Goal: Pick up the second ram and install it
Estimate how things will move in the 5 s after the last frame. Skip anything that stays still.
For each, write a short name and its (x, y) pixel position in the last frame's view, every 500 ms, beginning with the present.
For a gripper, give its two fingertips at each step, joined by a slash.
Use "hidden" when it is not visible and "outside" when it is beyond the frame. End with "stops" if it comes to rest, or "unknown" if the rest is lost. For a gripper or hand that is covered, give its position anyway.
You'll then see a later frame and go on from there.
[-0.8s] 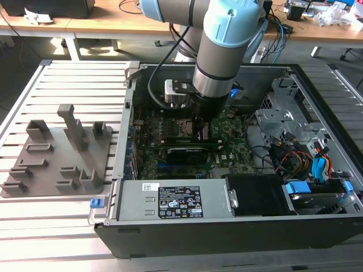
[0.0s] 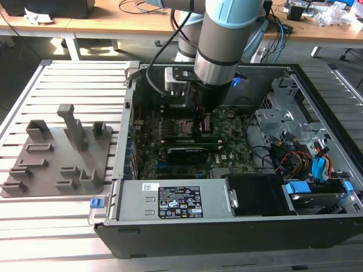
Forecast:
gripper: (187, 137)/(188, 141) (188, 136)/(188, 136) (188, 136)/(188, 136) (199, 137)/(200, 137) (207, 140)/(207, 140) (207, 142)/(207, 142) (196, 141)/(196, 141) (177, 141)/(177, 141) (174, 141)/(174, 142) (177, 140)/(177, 141) (183, 136)/(183, 136)

